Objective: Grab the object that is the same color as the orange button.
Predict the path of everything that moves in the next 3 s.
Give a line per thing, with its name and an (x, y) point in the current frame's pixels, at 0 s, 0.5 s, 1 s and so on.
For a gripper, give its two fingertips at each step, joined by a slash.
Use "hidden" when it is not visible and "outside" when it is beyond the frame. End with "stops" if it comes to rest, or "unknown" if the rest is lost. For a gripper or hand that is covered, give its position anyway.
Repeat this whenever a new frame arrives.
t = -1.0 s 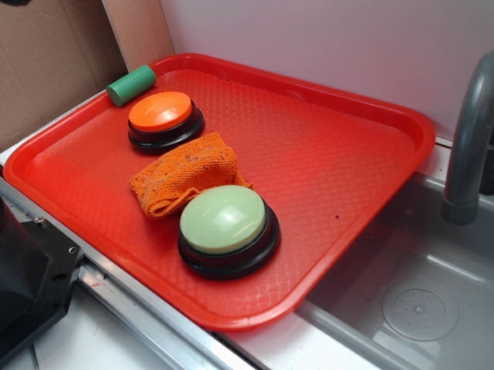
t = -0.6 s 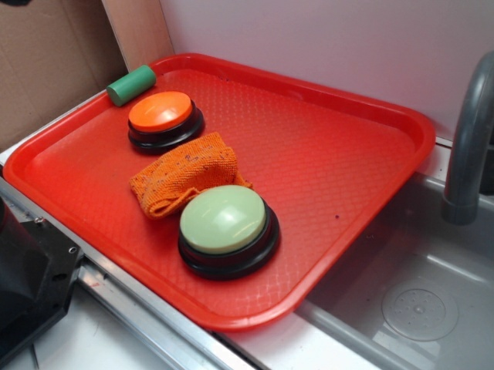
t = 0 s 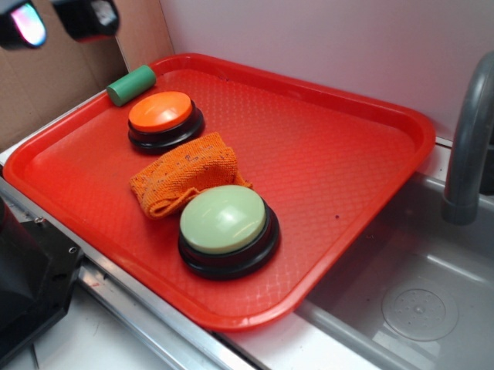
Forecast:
orange cloth: (187, 175) (187, 175) (187, 175) (187, 179) (188, 181) (165, 157) (143, 133)
robot's right gripper: (49, 50)/(106, 40) (114, 118)/(177, 100) (157, 178)/(215, 155) (166, 191)/(219, 165) (178, 186)/(213, 170) (186, 178)/(210, 169) (164, 139)/(181, 136)

